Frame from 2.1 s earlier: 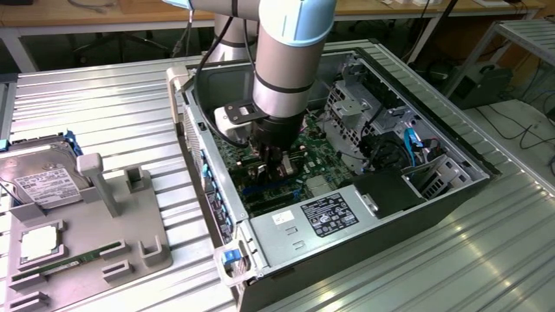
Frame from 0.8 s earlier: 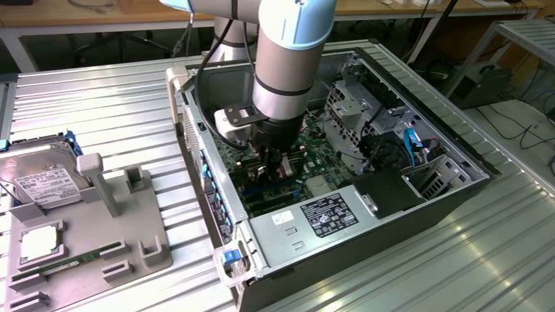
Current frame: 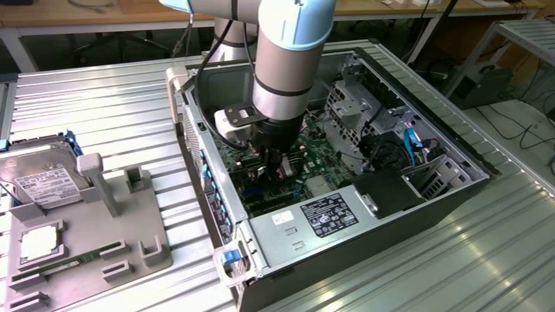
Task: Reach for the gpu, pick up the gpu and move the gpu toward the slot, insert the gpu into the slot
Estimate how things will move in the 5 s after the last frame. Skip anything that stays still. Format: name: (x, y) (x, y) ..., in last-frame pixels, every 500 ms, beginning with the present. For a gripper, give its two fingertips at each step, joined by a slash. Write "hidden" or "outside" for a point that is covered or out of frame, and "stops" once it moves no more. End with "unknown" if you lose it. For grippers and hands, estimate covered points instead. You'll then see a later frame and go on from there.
gripper: (263, 174)/(267, 182) (263, 174)/(267, 182) (262, 177)/(266, 184) (262, 177)/(266, 184) (262, 177)/(266, 184) (262, 173)/(267, 184) (263, 167)/(269, 178) (265, 160)/(271, 171) (266, 157)/(271, 168) (268, 161)/(269, 164) (268, 163)/(269, 163)

